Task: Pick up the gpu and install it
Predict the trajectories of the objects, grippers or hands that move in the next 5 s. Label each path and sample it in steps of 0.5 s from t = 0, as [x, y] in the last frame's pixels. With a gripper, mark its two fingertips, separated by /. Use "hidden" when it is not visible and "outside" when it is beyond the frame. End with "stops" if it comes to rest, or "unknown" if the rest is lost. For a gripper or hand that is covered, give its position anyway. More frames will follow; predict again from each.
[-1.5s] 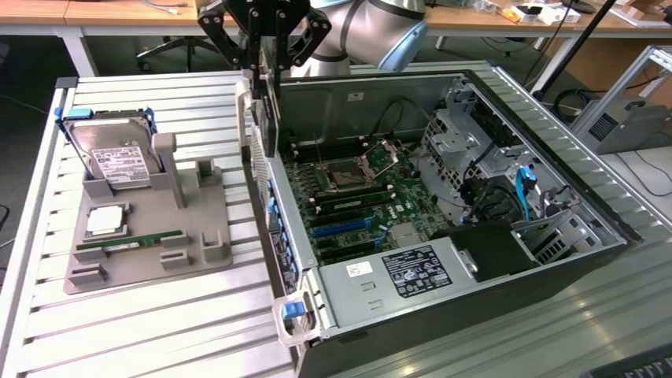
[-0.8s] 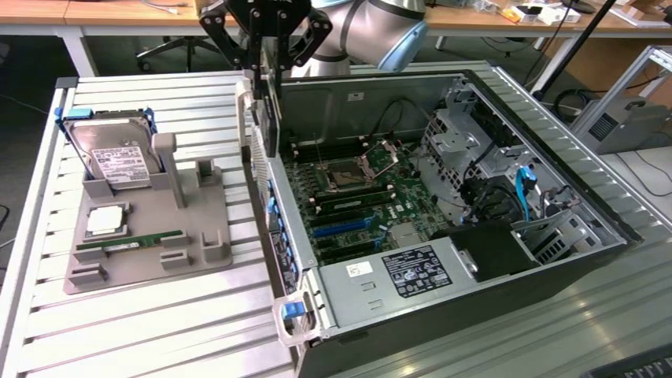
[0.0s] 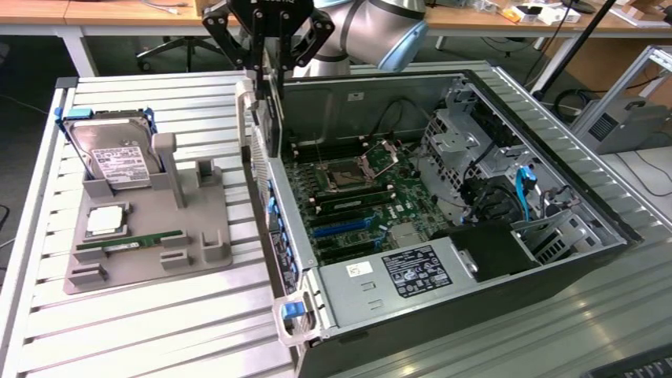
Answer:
graphics card: [270, 116] [273, 117] [275, 118] [278, 119] [281, 120] [284, 122] [286, 123] [288, 124] [290, 126] [293, 127] [298, 129]
gripper: [276, 94]/[261, 94] [277, 94]/[263, 94] [280, 94]/[266, 95] [283, 95]/[269, 95] [285, 95]/[271, 96] [288, 96]/[274, 96] [290, 97]/[277, 97] [293, 99]/[279, 100] [294, 102]/[280, 103] [297, 106]/[283, 106] [301, 108]/[287, 109]

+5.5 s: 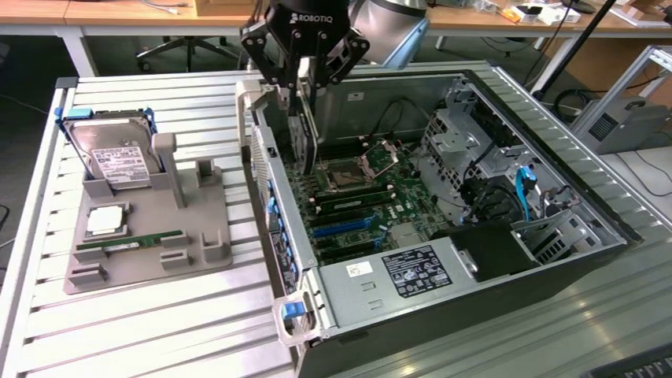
graphics card: [302, 130] [306, 132] [308, 132] [311, 133] [313, 134] [316, 135] [318, 135] [320, 136] [322, 136] [325, 138] [328, 139]
gripper: [307, 110]/[293, 111] [310, 111]/[296, 111] [312, 112]/[298, 112] [314, 112]/[300, 112] [317, 113]/[303, 113] [319, 113]/[305, 114] [321, 114]/[308, 114] [323, 115]/[309, 115] [325, 115]/[311, 115] [327, 116]/[314, 116] [330, 116]/[317, 117]

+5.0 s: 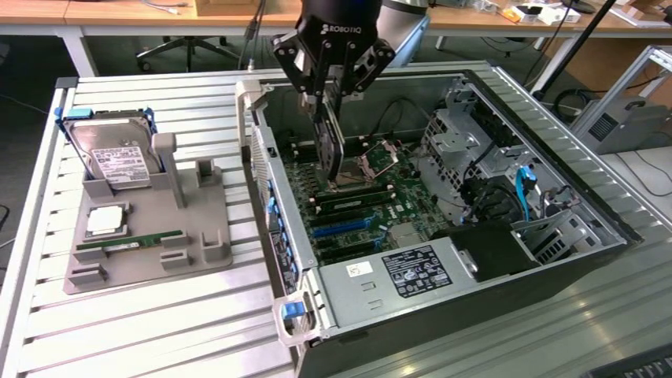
graphics card: [328, 139] [330, 139] [332, 140] [333, 140] [335, 141] [337, 142] [338, 143] [340, 143] stops
gripper: [330, 116]/[317, 117] [332, 118]/[319, 118] [334, 119]/[321, 119] [336, 120]/[322, 120] [337, 120]/[324, 121] [339, 121]/[326, 122] [341, 122]/[328, 122] [342, 123]/[330, 123] stops

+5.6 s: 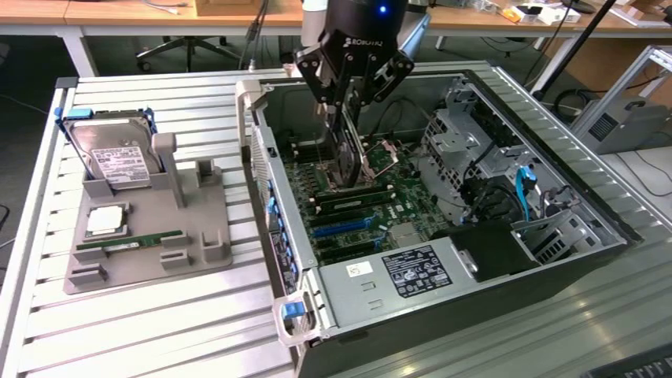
graphics card: [346, 145] [348, 145] [350, 146] [352, 146] [355, 147] [358, 147] [360, 147] [363, 148] [364, 148] stops
gripper: [348, 125]/[335, 126] [350, 126]/[337, 127] [352, 127]/[339, 127] [354, 127]/[341, 128] [356, 128]/[344, 128] [359, 128]/[346, 128] [362, 128]/[350, 129] [364, 128]/[352, 129] [367, 128]/[354, 129] stops

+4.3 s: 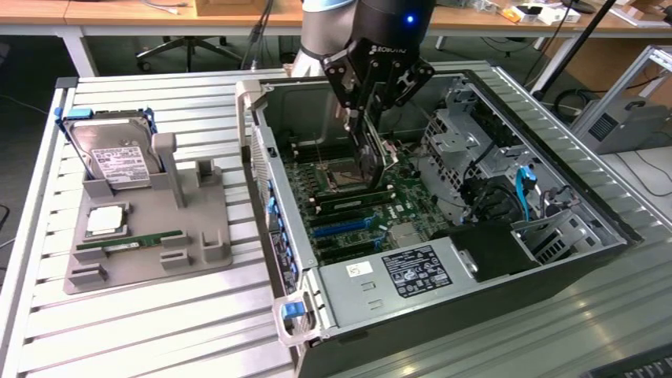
graphics card: [366, 148] [368, 149] [371, 149] [373, 149] [376, 149] [378, 149] [381, 149] [383, 150] [385, 150] stops
gripper: [369, 129]/[357, 129] [371, 129]/[359, 129] [373, 129]/[361, 130] [375, 129]/[363, 130] [378, 130]/[366, 130] [380, 130]/[368, 131] [382, 130]/[371, 131] [384, 131]/[373, 131] [386, 131]/[374, 132] stops

